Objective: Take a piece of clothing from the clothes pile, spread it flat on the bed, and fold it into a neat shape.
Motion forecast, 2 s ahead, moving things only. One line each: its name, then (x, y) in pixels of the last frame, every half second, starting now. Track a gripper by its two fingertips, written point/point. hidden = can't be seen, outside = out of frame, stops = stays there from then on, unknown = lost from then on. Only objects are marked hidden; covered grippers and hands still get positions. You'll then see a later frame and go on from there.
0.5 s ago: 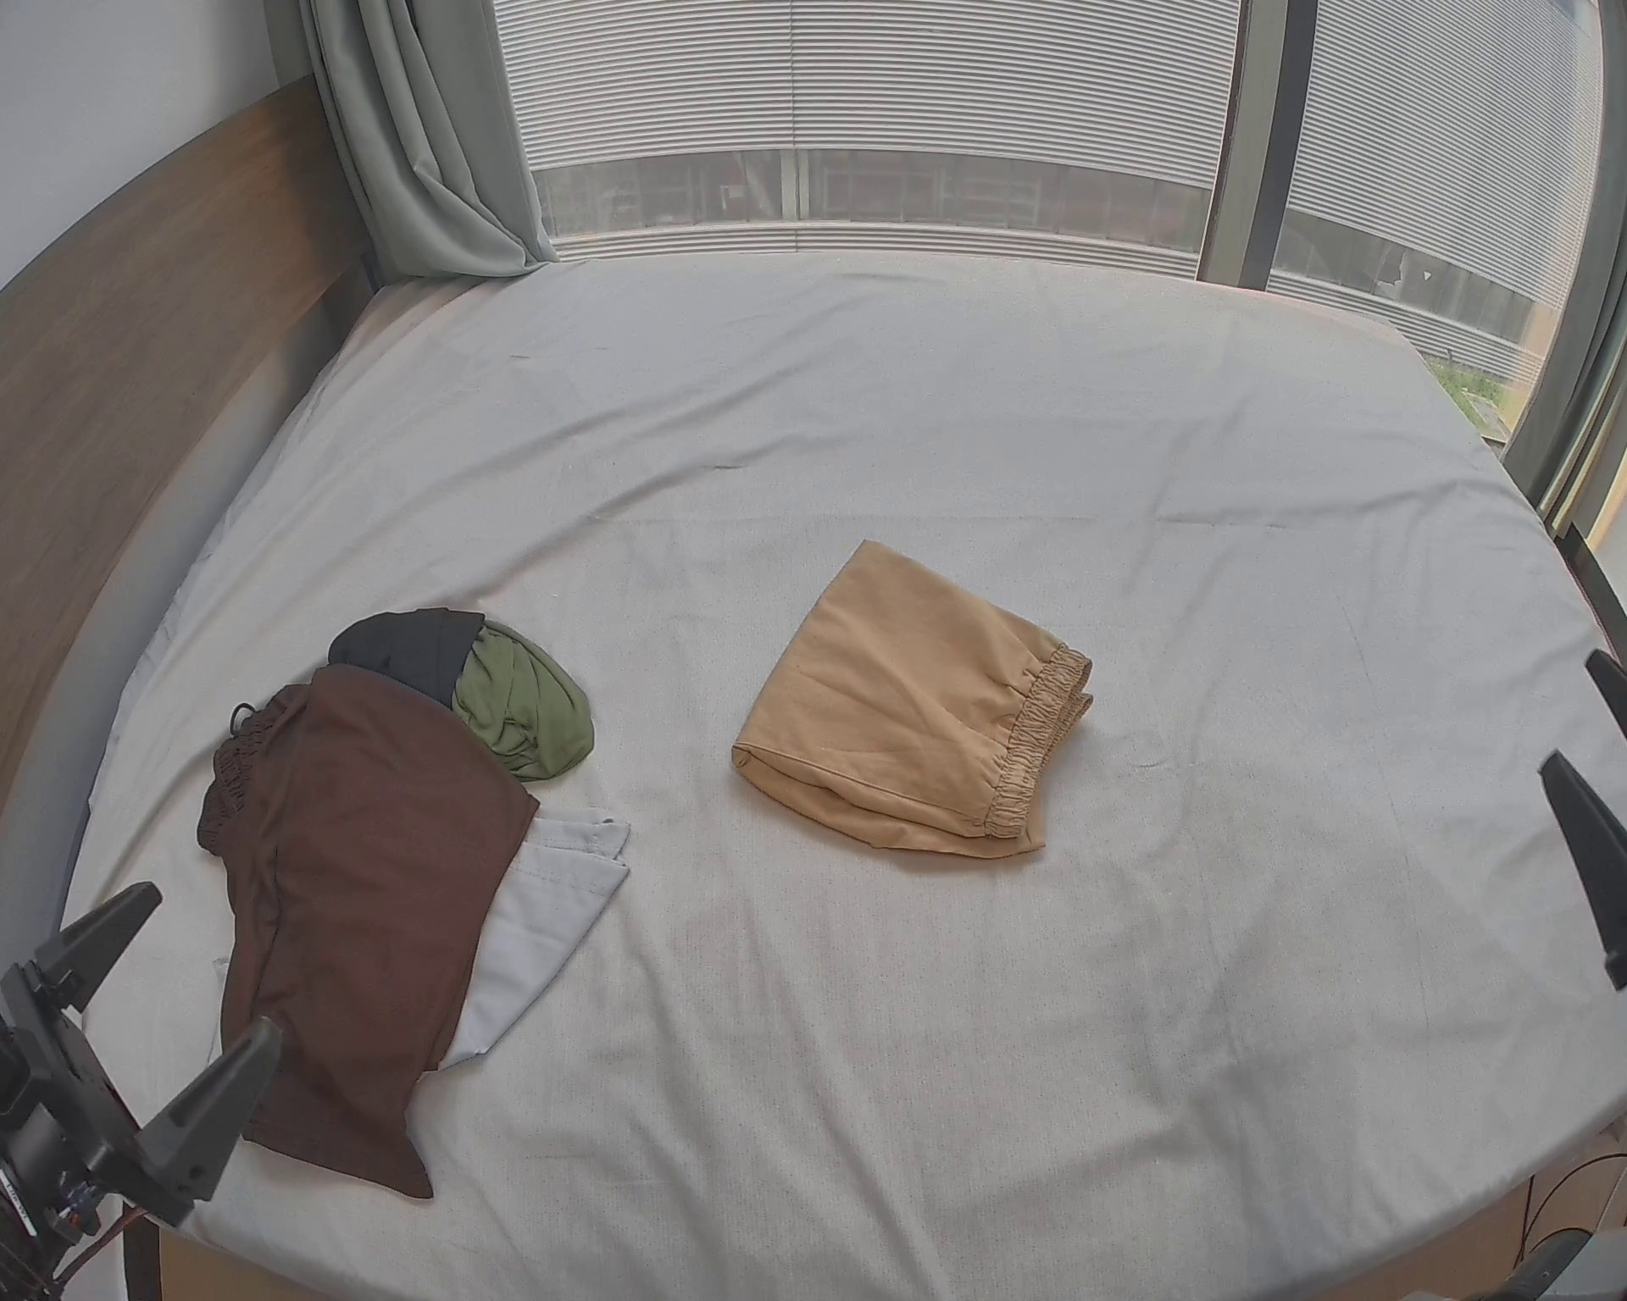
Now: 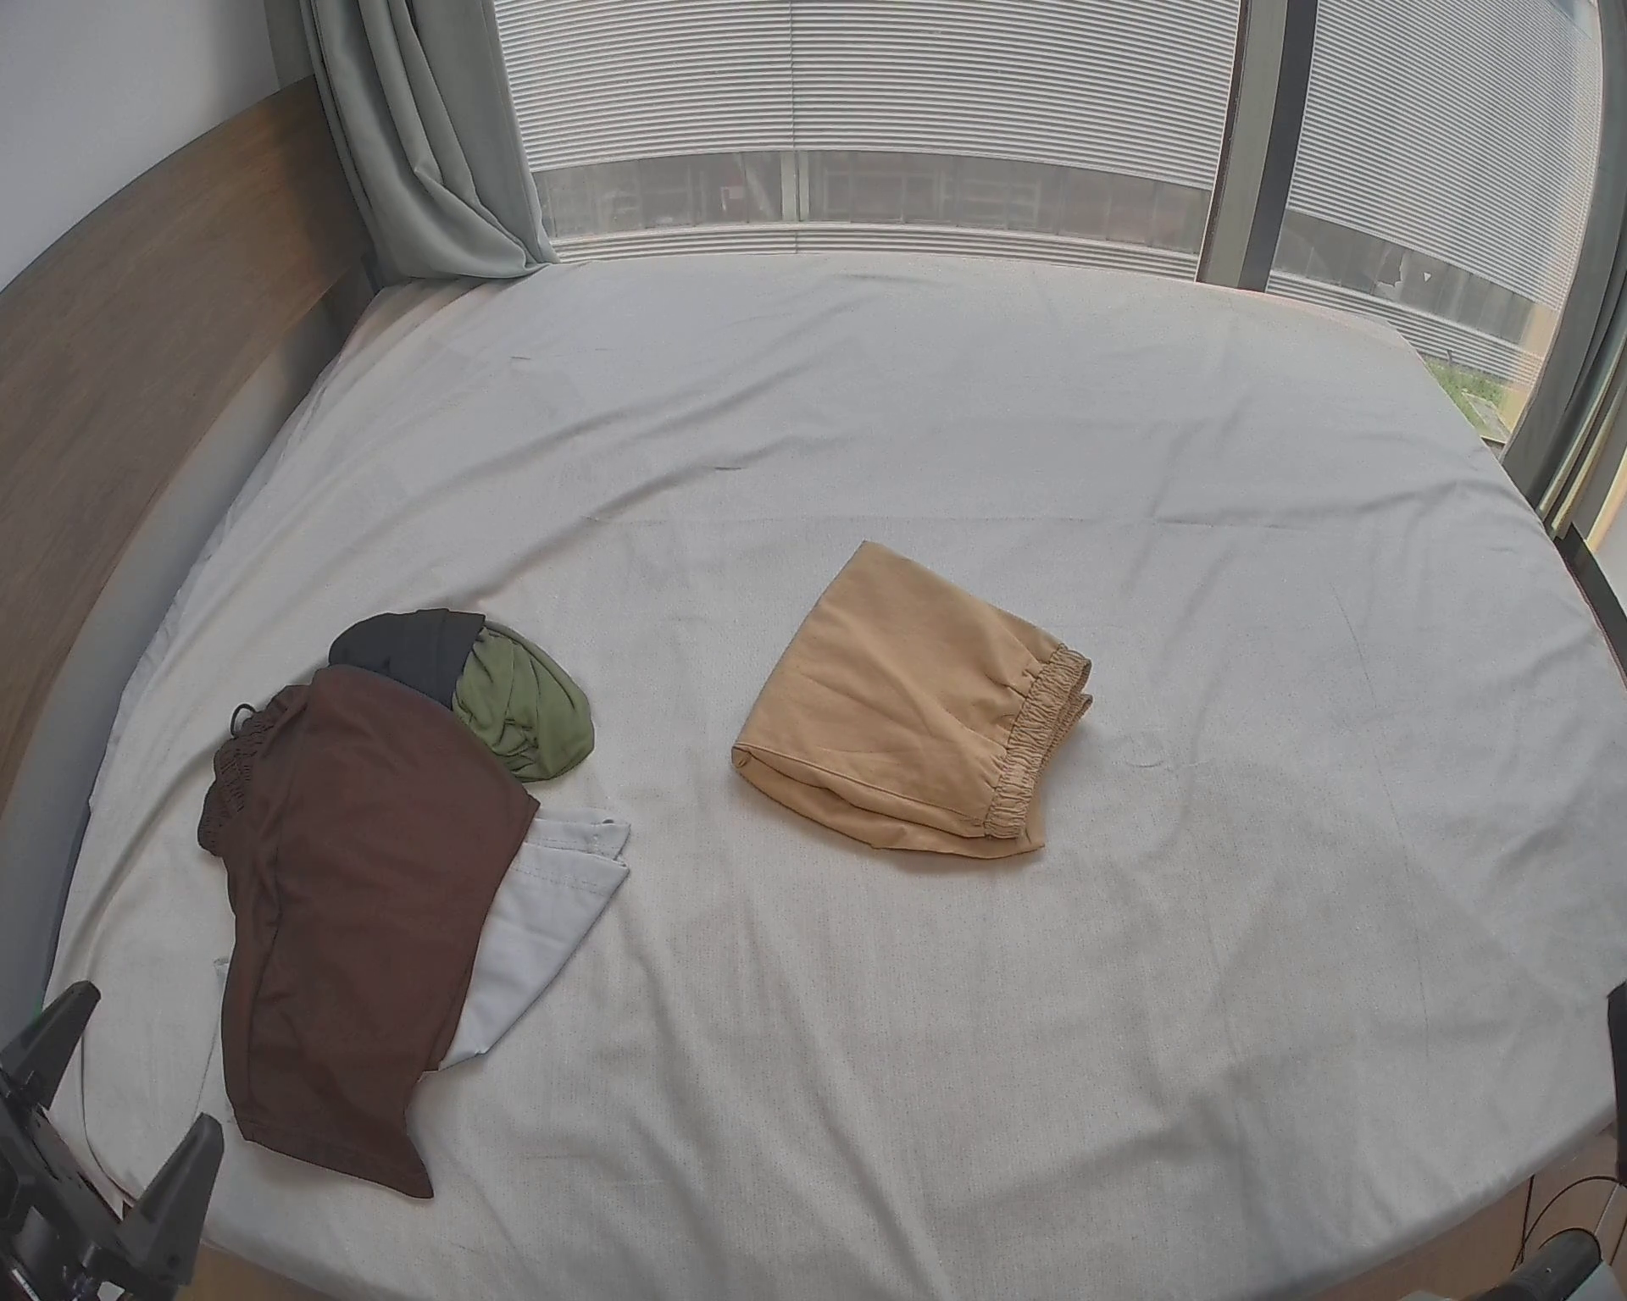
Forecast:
robot's left gripper: (95, 990)/(208, 1117) (85, 1070)/(202, 1162) (51, 1079)/(155, 1126) stops
robot's right gripper: (1623, 984)/outside (1535, 1080)/(1617, 1027) stops

